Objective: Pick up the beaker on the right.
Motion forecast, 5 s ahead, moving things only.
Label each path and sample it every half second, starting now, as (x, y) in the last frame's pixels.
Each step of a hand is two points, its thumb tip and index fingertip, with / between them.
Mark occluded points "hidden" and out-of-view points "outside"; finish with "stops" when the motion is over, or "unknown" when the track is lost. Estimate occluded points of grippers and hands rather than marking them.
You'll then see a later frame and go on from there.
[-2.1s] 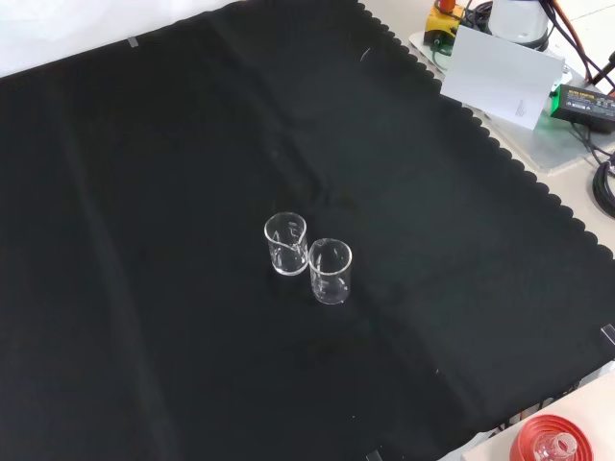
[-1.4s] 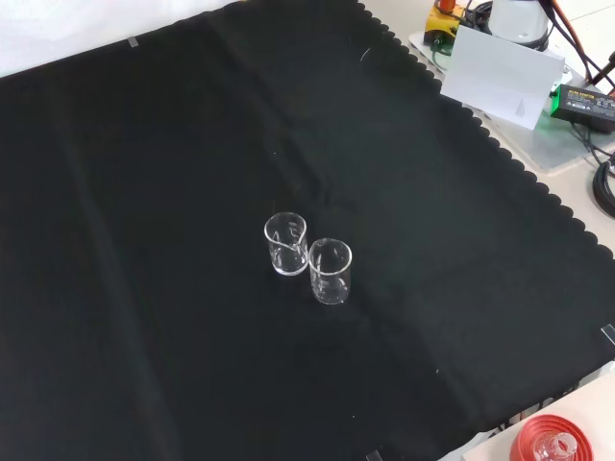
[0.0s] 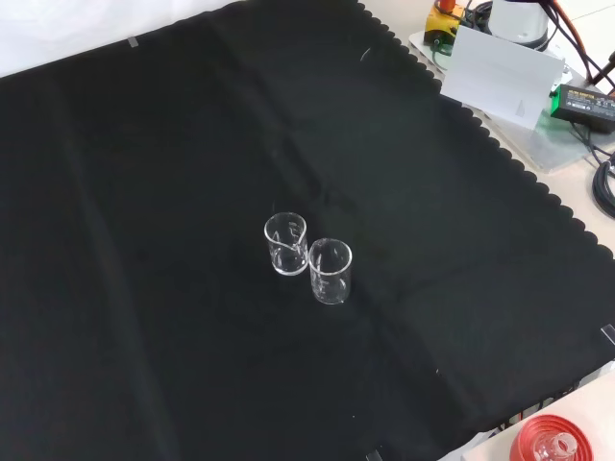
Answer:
white five-fingered robot hand: outside (265, 36)/(209, 26) (265, 75)/(205, 63) (282, 99)/(213, 90) (292, 124)/(221, 123) (301, 149)/(229, 158) (301, 159)/(231, 172) (303, 169)/(234, 185) (308, 178)/(239, 197) (313, 187)/(245, 208) (313, 192)/(245, 213)

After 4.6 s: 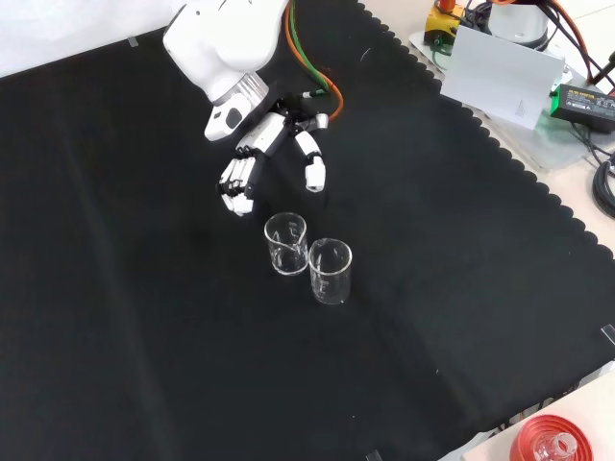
white five-fingered robot hand: (314, 189)/(246, 210) (313, 193)/(245, 214) (311, 197)/(244, 218) (309, 204)/(242, 226) (307, 212)/(241, 233) (311, 219)/(245, 241) (314, 224)/(249, 247) (316, 228)/(252, 252) (319, 233)/(256, 256) stops

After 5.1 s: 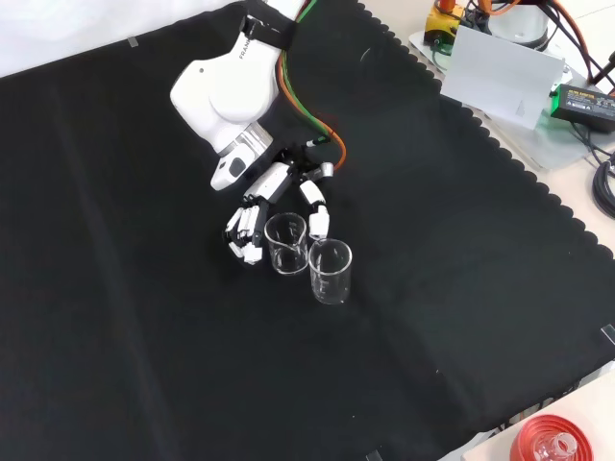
clear glass beaker: (287, 244) (287, 244) (287, 244) (287, 244) (287, 244) (287, 244) (288, 243) (288, 239) (285, 233) (284, 229) (280, 219)
white five-fingered robot hand: (317, 237)/(257, 259) (314, 236)/(258, 257) (314, 237)/(258, 257) (314, 238)/(257, 259) (314, 237)/(257, 258) (313, 238)/(260, 258) (315, 240)/(267, 259) (315, 239)/(268, 251) (313, 236)/(265, 244) (312, 233)/(264, 241) (308, 223)/(261, 232)

